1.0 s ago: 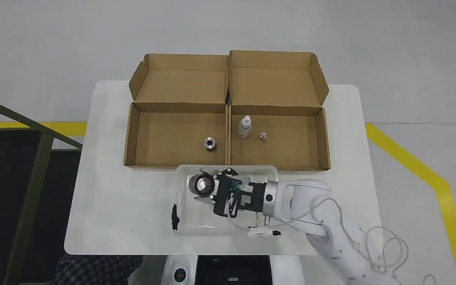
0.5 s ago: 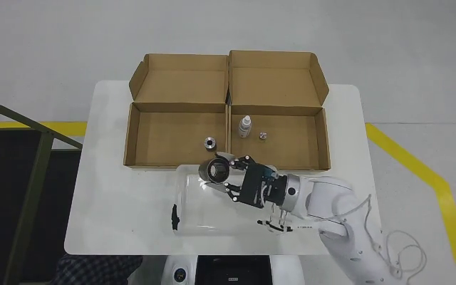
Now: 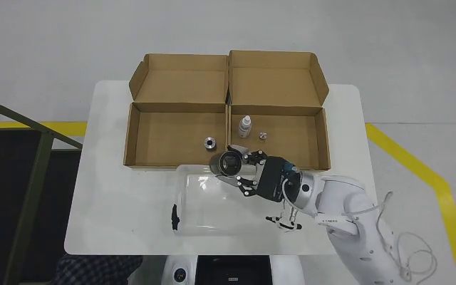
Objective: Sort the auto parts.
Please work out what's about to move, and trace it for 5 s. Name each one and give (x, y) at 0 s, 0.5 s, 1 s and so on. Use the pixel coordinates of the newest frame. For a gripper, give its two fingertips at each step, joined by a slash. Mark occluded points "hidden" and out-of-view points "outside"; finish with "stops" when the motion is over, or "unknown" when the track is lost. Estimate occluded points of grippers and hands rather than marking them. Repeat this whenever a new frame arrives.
dark metal cylindrical sleeve: (226, 164) (226, 160) (216, 155) (207, 139) (207, 133) (209, 130) stops
robot's right gripper: (217, 175)/(226, 151) (219, 171)/(228, 147) (206, 168)/(215, 146) (198, 149)/(207, 130) (196, 134)/(206, 118) (198, 128)/(209, 114) (200, 130)/(212, 115) (194, 133)/(209, 111) (192, 147)/(216, 111) (229, 153)/(264, 112) (275, 155)/(318, 121)

